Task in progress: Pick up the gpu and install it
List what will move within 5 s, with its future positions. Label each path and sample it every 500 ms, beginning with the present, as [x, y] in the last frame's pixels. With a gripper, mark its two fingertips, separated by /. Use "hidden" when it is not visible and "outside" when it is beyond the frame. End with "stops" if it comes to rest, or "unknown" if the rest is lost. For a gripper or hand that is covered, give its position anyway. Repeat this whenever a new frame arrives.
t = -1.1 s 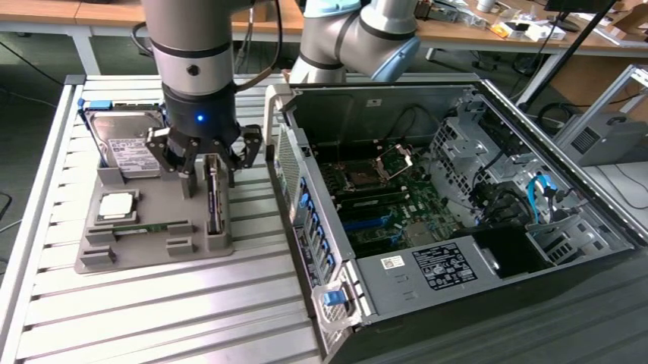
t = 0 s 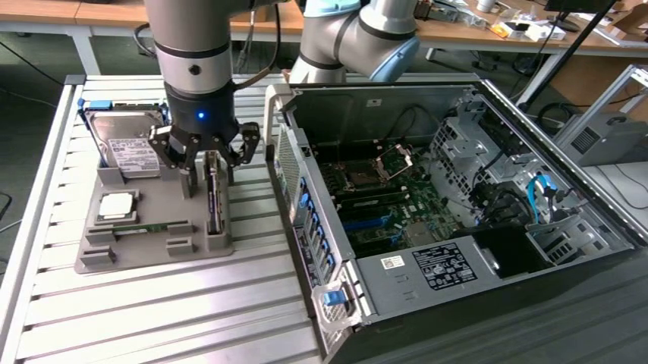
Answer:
gripper: [228, 181]/[196, 183] [227, 184]/[195, 186] [227, 186]/[195, 189] [227, 187]/[195, 190] [226, 188]/[197, 190] [218, 189]/[205, 190] stops

